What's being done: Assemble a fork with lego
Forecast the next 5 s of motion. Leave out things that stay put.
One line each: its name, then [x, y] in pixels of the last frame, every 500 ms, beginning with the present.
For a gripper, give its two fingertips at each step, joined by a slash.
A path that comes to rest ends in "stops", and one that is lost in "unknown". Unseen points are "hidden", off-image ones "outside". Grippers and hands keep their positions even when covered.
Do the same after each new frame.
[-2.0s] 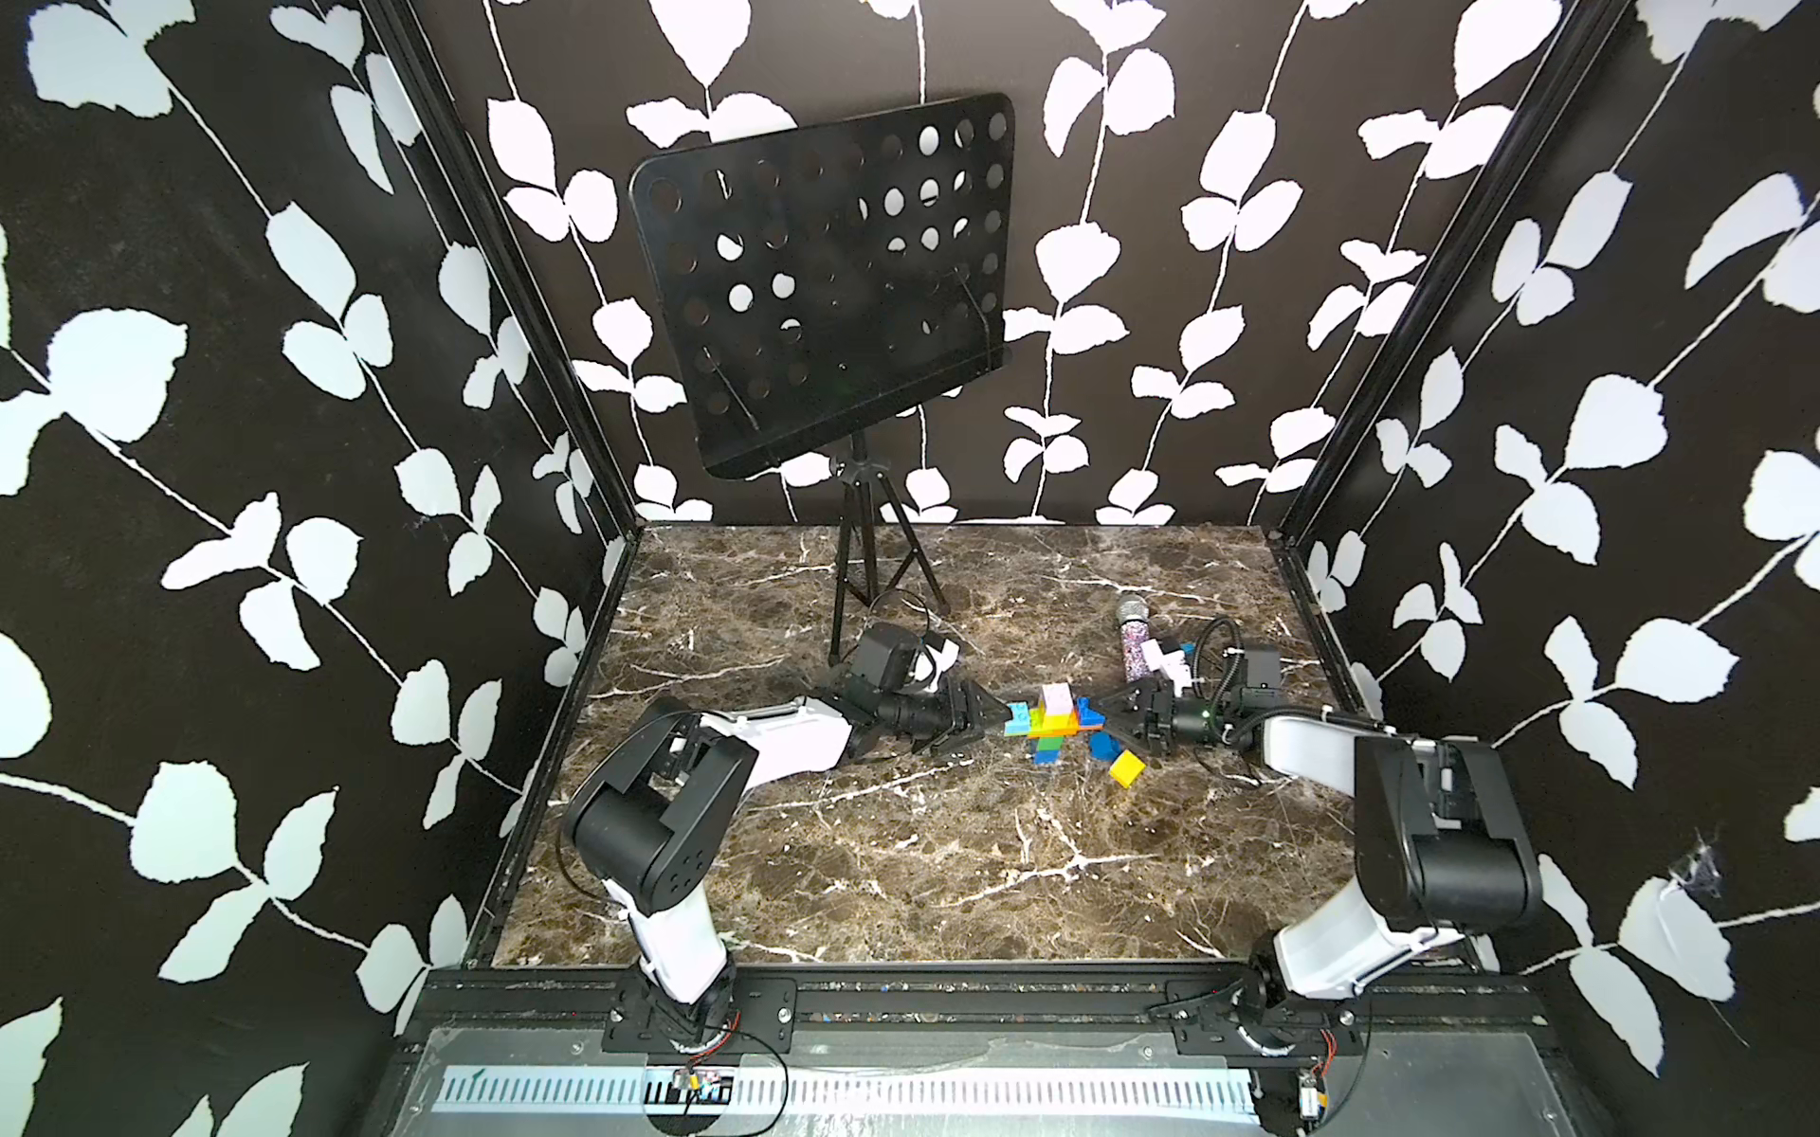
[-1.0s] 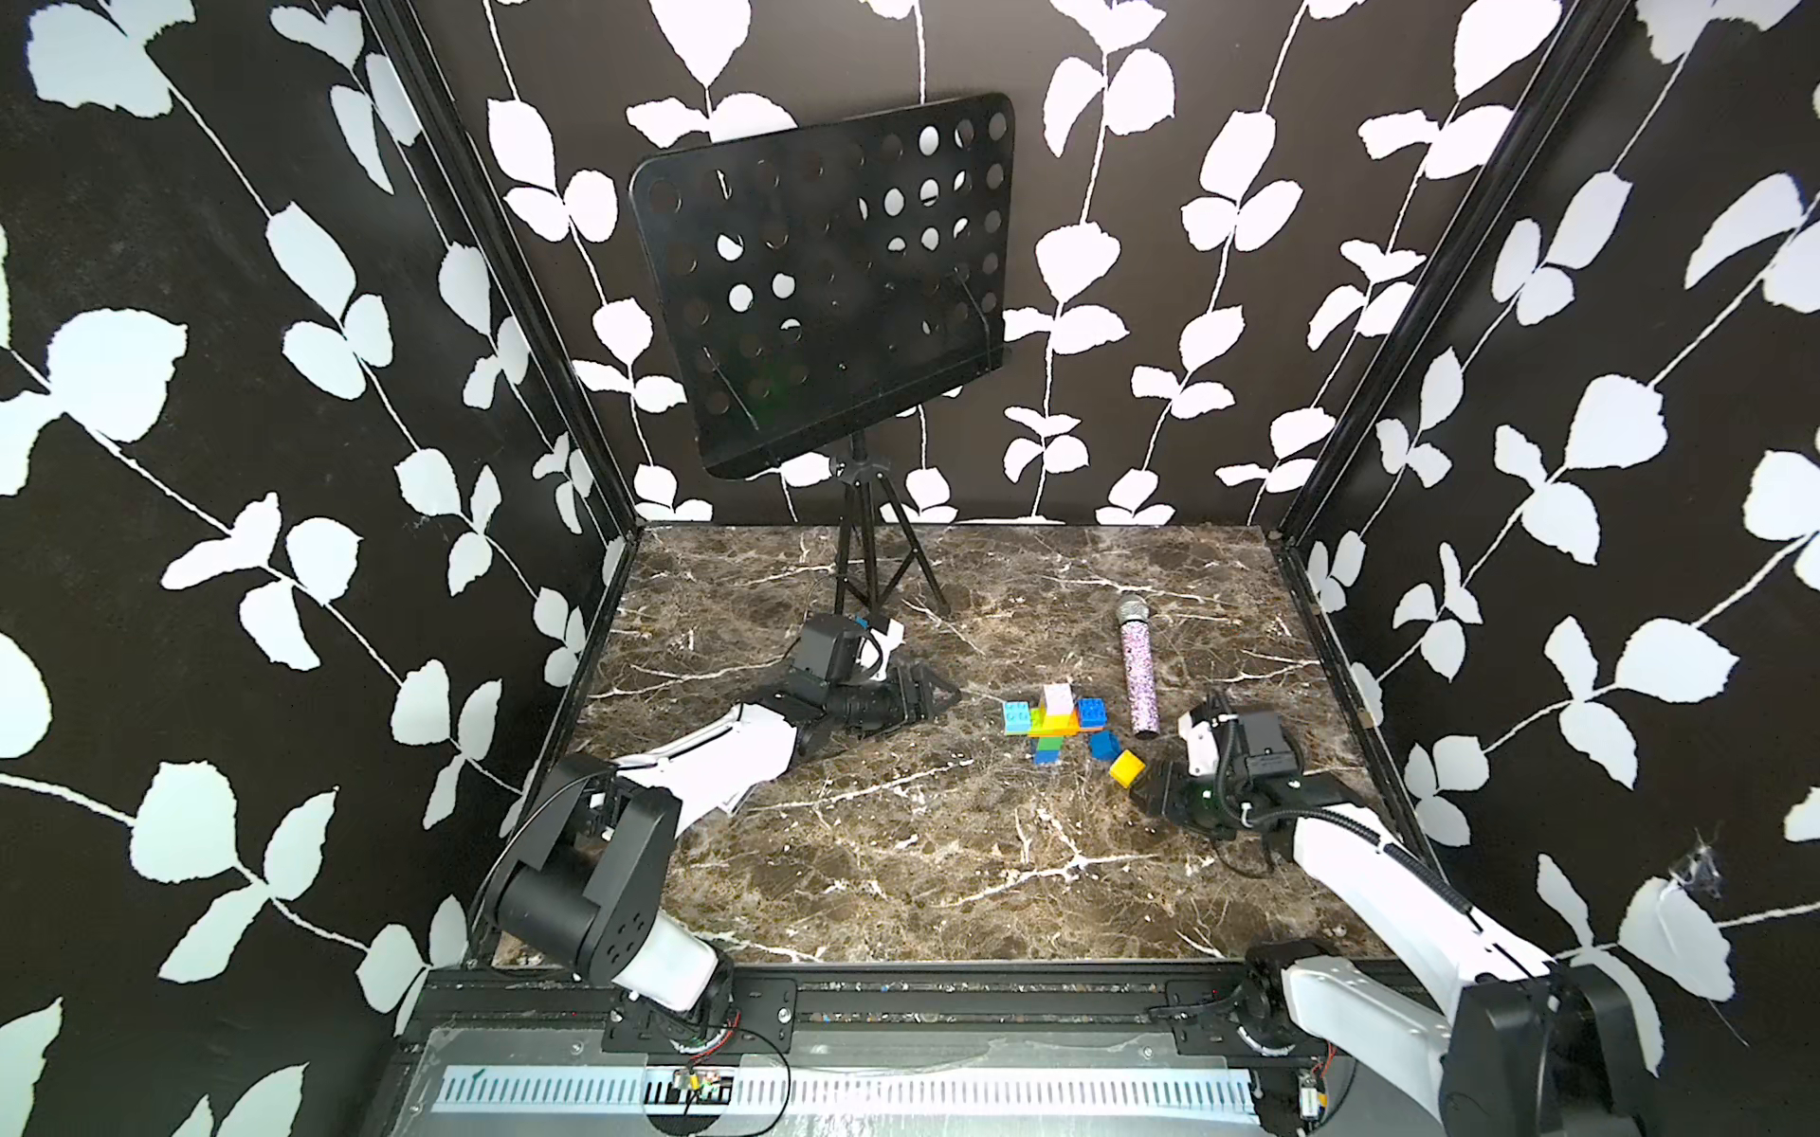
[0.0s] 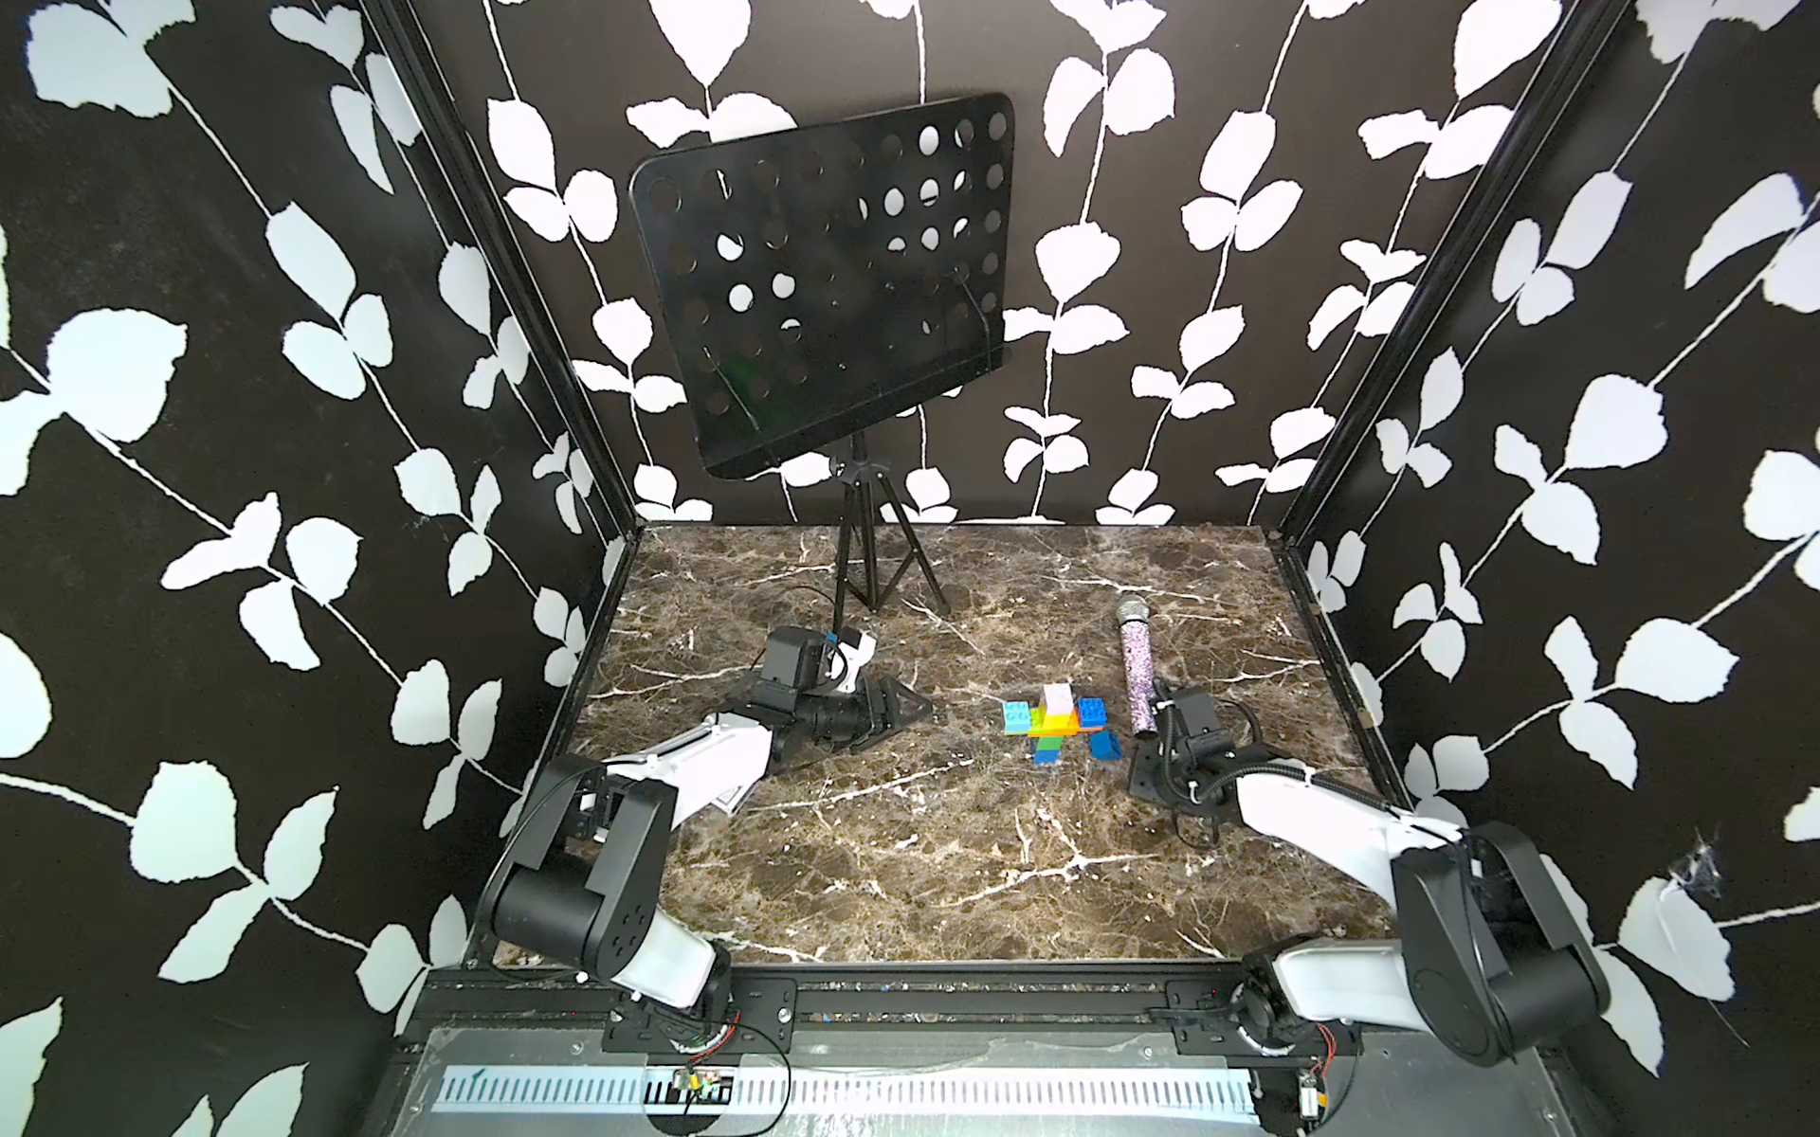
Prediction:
yellow lego brick: hidden hidden hidden [1186, 750] hidden hidden hidden [1180, 748] [1160, 698] [1073, 735] hidden
robot's left gripper: [903, 723]/[929, 707] [904, 721]/[928, 705] [899, 726]/[924, 711] [897, 732]/[922, 717] [895, 733]/[920, 717] [897, 734]/[922, 719] [898, 735]/[923, 720] [898, 739]/[923, 723] [909, 730]/[933, 714] [887, 722]/[916, 711] [814, 785]/[848, 765]
robot's right gripper: [1136, 774]/[1161, 783] [1137, 777]/[1169, 789] [1166, 739]/[1201, 751] [1169, 746]/[1201, 748] [1171, 750]/[1194, 749] [1173, 748]/[1198, 747] [1170, 744]/[1196, 743] [1173, 741]/[1190, 741] [1165, 694]/[1181, 687] [1081, 735]/[1086, 711] [967, 834]/[967, 813]

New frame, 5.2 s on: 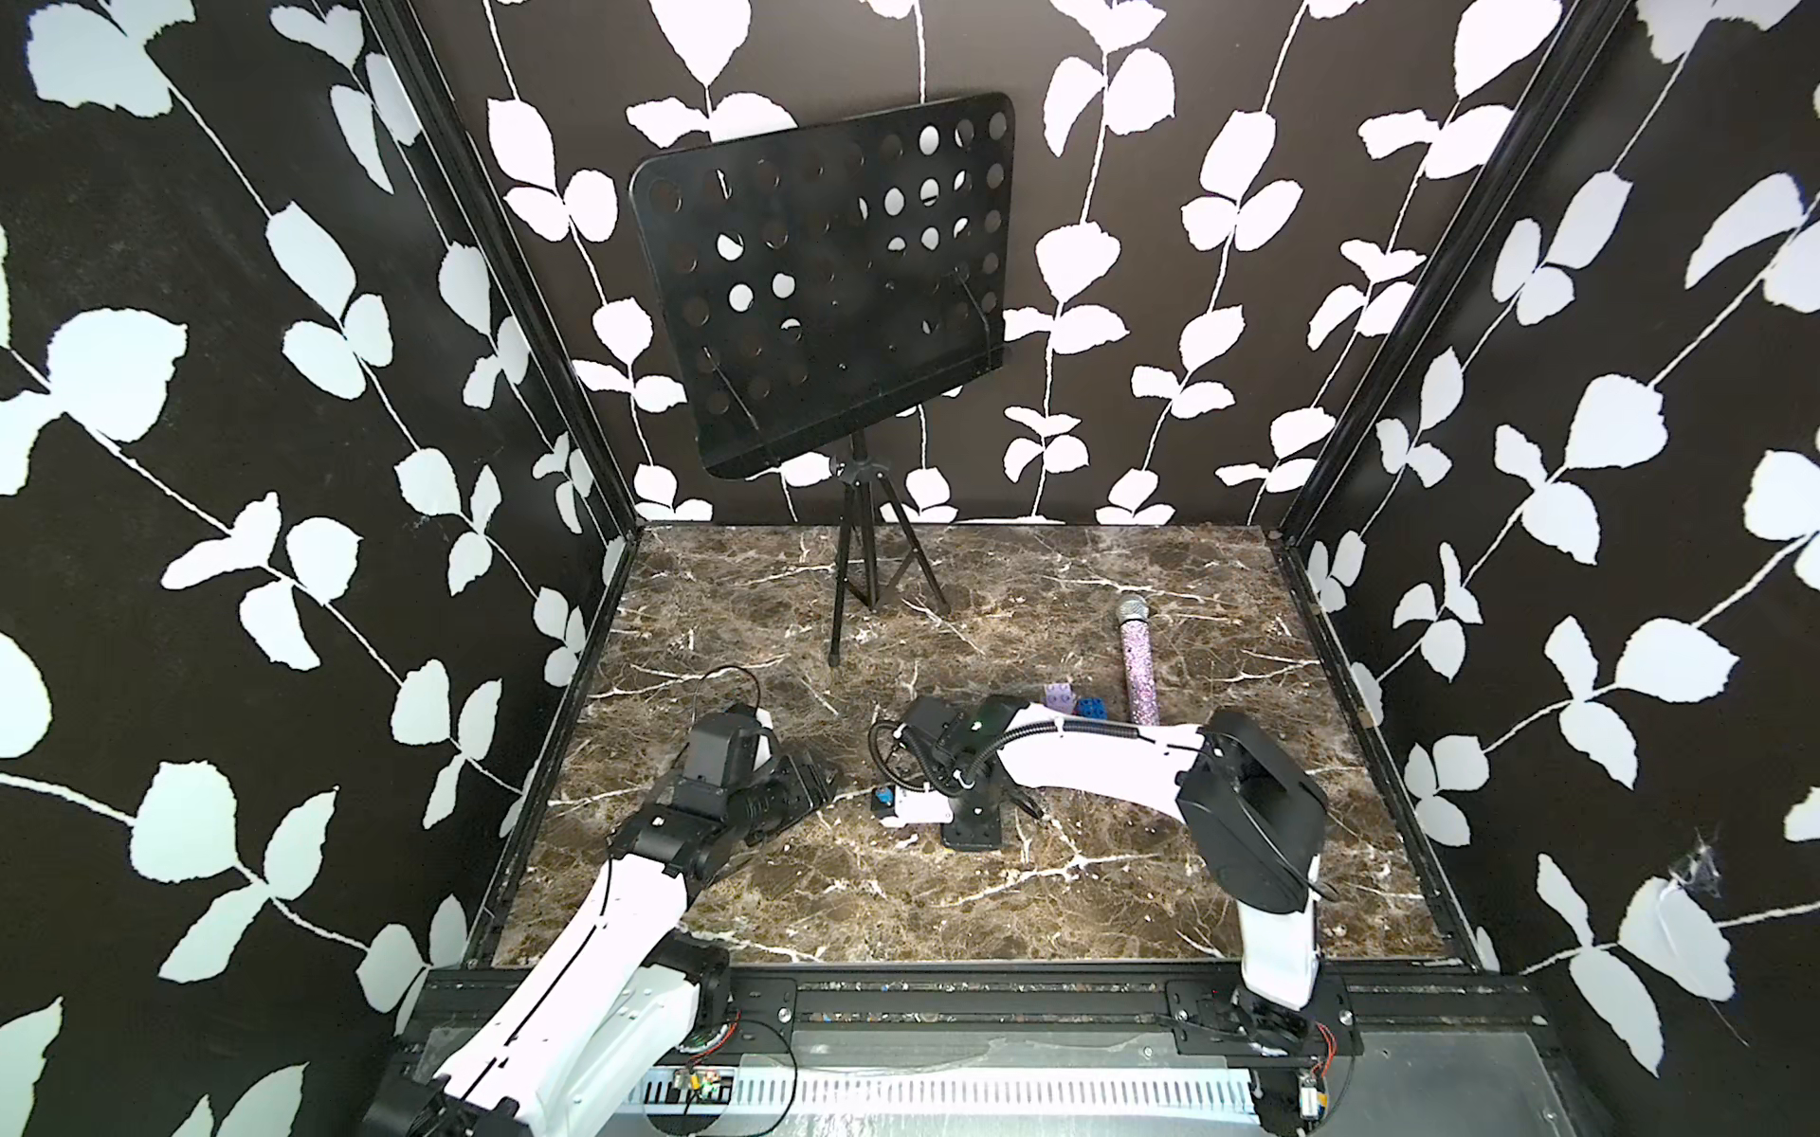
robot's left gripper: [807, 794]/[840, 772] [834, 781]/[872, 767] [903, 768]/[943, 787] [944, 818]/[963, 855] [947, 828]/[952, 861] [964, 818]/[966, 860] [974, 801]/[971, 869] [987, 799]/[987, 863] [966, 834]/[971, 885] stops
robot's right gripper: [958, 850]/[959, 825] [964, 816]/[987, 743] [1070, 743]/[1134, 712] [1099, 773]/[1160, 771] [1098, 780]/[1154, 787] [1096, 781]/[1149, 791] [1092, 782]/[1140, 794] [1090, 787]/[1138, 799] stops

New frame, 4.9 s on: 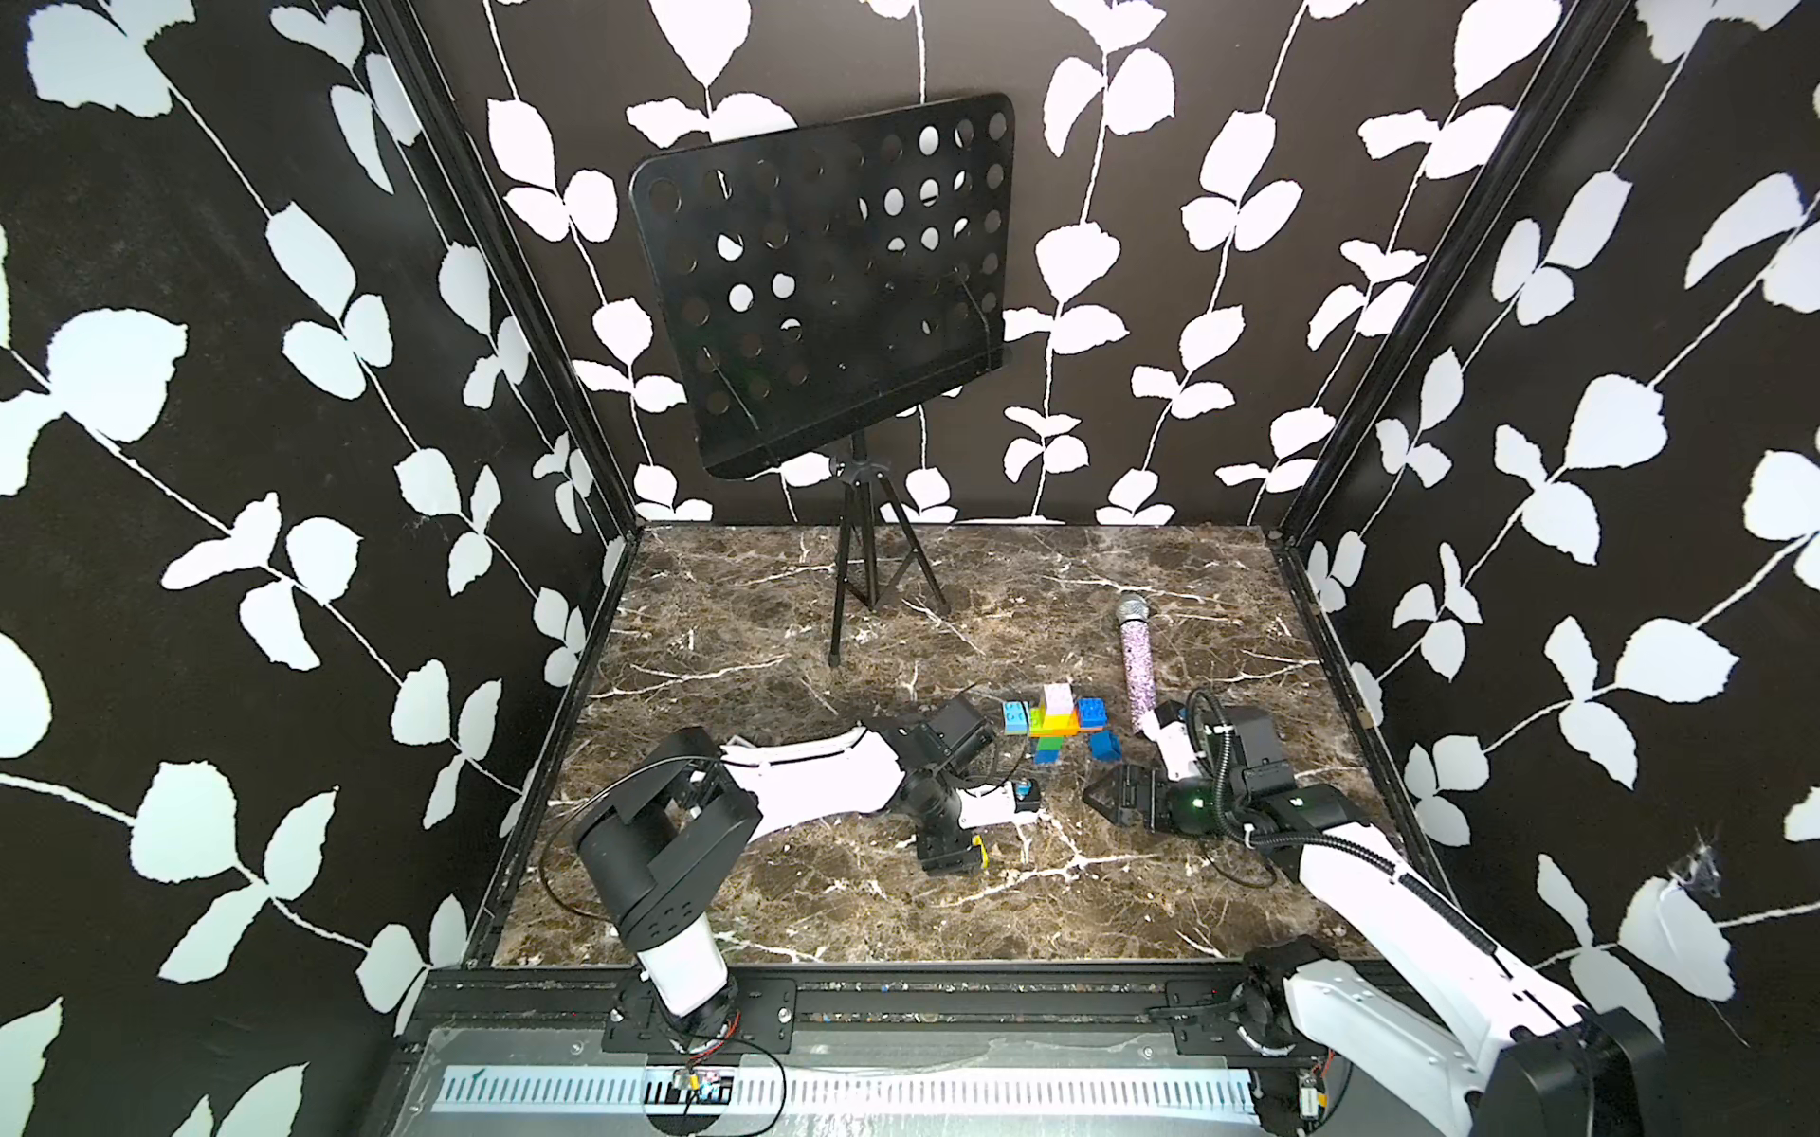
yellow lego brick: [973, 844] hidden hidden [967, 782] [982, 734] [1007, 695] [1020, 694] stops
robot's left gripper: [970, 825]/[976, 872] [975, 835]/[981, 872] [984, 840]/[989, 860] [977, 822]/[984, 842] [982, 708]/[986, 731] [1014, 689]/[1012, 710] [1026, 680]/[1028, 701] [1028, 694]/[1029, 714] stops
robot's right gripper: [1088, 793]/[1135, 806] [1088, 797]/[1134, 810] [1088, 798]/[1134, 810] [1092, 800]/[1136, 811] [1097, 793]/[1139, 800] [1097, 794]/[1139, 799] [1104, 743]/[1146, 753] [1099, 701]/[1126, 722] [1094, 694]/[1109, 713] stops

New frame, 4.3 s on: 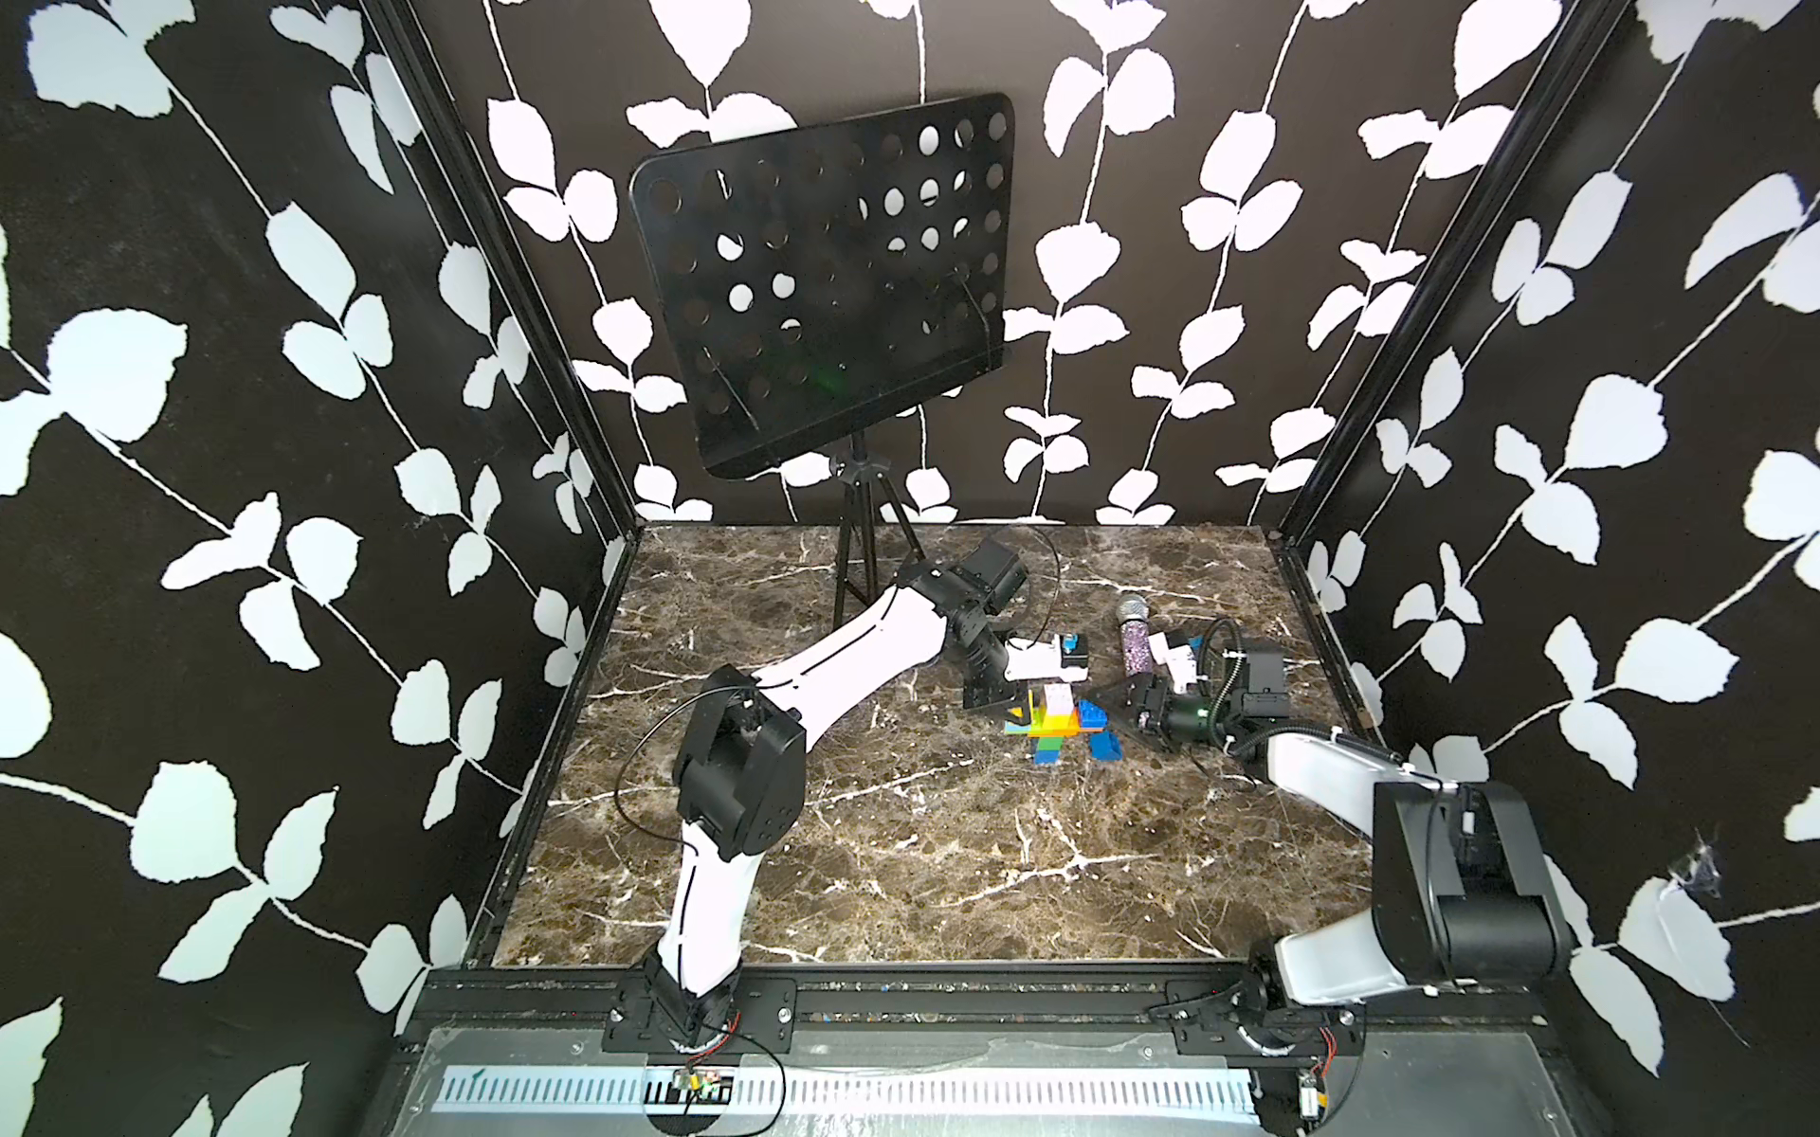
robot's left gripper: [1028, 699]/[1028, 718] [1027, 693]/[1027, 712] [1026, 700]/[1027, 719] [1025, 700]/[1026, 719] [1025, 701]/[1027, 720] [1023, 700]/[1026, 719] [1023, 700]/[1026, 720] [1024, 696]/[1029, 716] [1020, 687]/[1028, 723] [980, 658]/[999, 701] [910, 702]/[942, 734]
robot's right gripper: [1092, 696]/[1105, 714] [1091, 701]/[1100, 716] [1090, 701]/[1100, 717] [1090, 702]/[1098, 717] [1089, 702]/[1097, 716] [1091, 701]/[1100, 715] [1091, 701]/[1101, 715] [1091, 700]/[1106, 720] [1094, 702]/[1112, 723] [1121, 725]/[1148, 745] [1105, 739]/[1137, 760]

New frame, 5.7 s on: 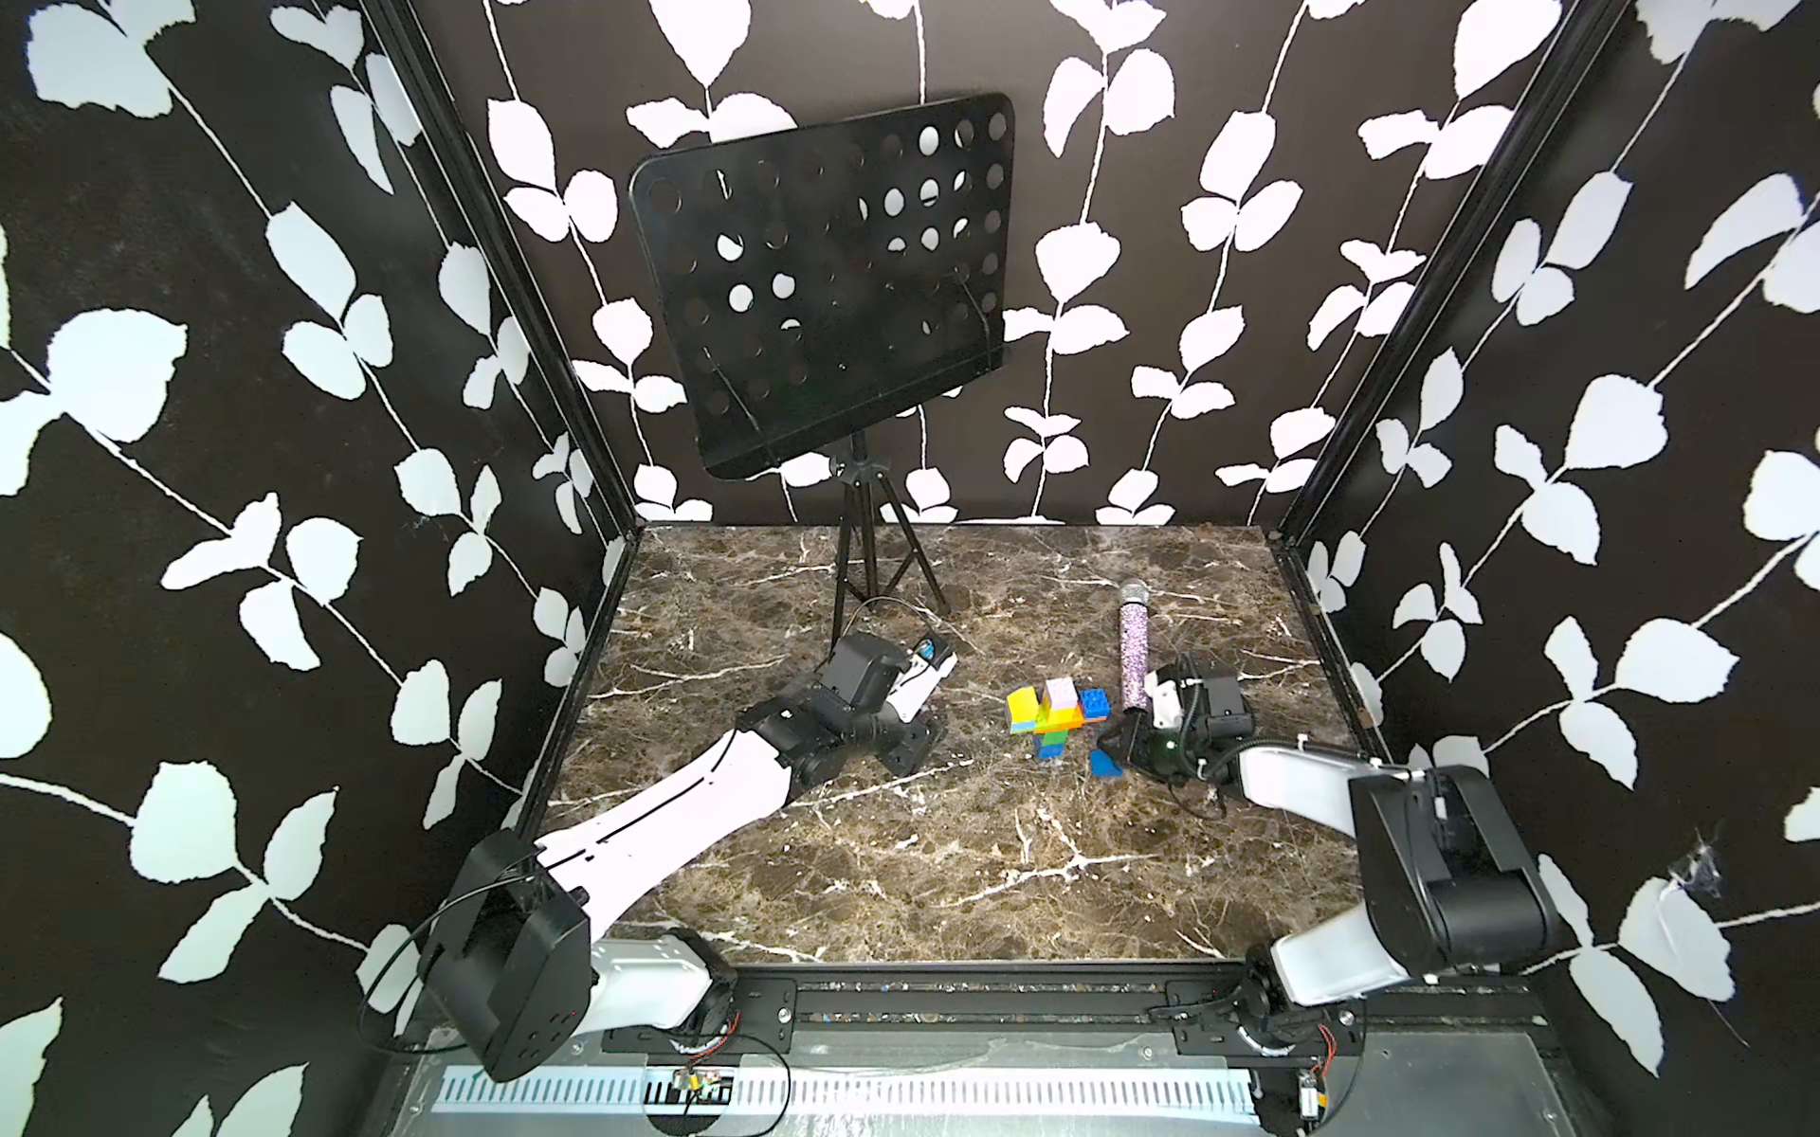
blue lego brick: [1103, 762] [1096, 793] [1089, 824] [1083, 830] [1069, 842] [1066, 844] hidden [1007, 814] [984, 820] stops
robot's left gripper: [913, 704]/[945, 731] [914, 743]/[943, 758] [913, 765]/[940, 773] [914, 769]/[941, 777] [917, 774]/[942, 782] [913, 774]/[938, 782] [910, 781]/[936, 789] [952, 772]/[967, 792] [975, 793]/[977, 812] stops
robot's right gripper: [1102, 743]/[1116, 751] [1096, 815]/[1117, 826] [1103, 821]/[1130, 825] [1072, 824]/[1099, 822] [1063, 862]/[1093, 855] [1063, 854]/[1092, 844] [1059, 842]/[1077, 837] [997, 828]/[1006, 820] [979, 832]/[981, 822] stops

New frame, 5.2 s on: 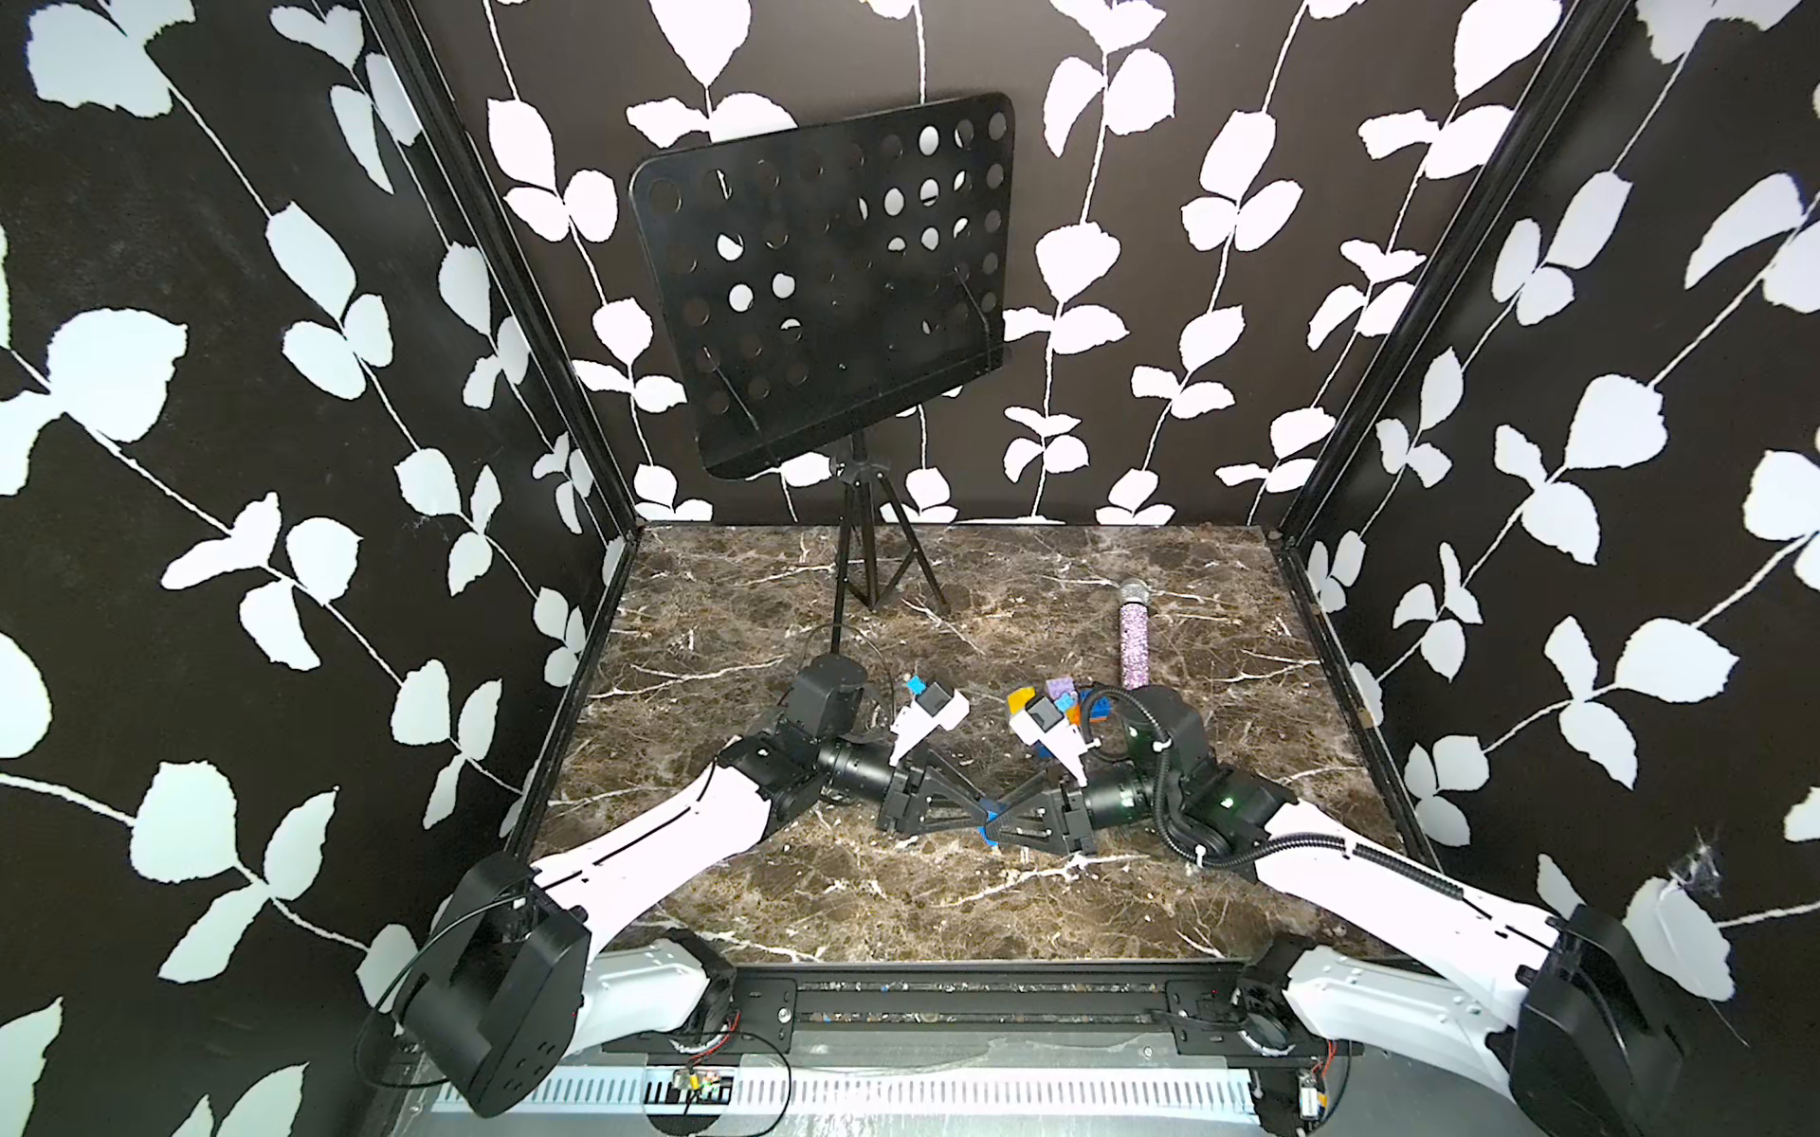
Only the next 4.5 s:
blue lego brick: [990, 821] [990, 821] [974, 831] [946, 837] [927, 841] hidden hidden hidden hidden hidden
robot's left gripper: [984, 802]/[984, 818] [983, 804]/[982, 815] [963, 778]/[972, 788] [922, 824]/[940, 828] [910, 798]/[945, 802] [830, 773]/[862, 766] [818, 766]/[849, 760] [811, 769]/[843, 766] [823, 774]/[851, 770] [831, 769]/[857, 765]
robot's right gripper: [991, 831]/[991, 821] [990, 828]/[989, 817] [1023, 804]/[1037, 785] [1043, 820]/[1065, 803] [1037, 845]/[1066, 824] [950, 838]/[992, 823] [896, 841]/[945, 835] [931, 831]/[966, 827] [988, 836]/[1004, 826] [1018, 882]/[1021, 860]

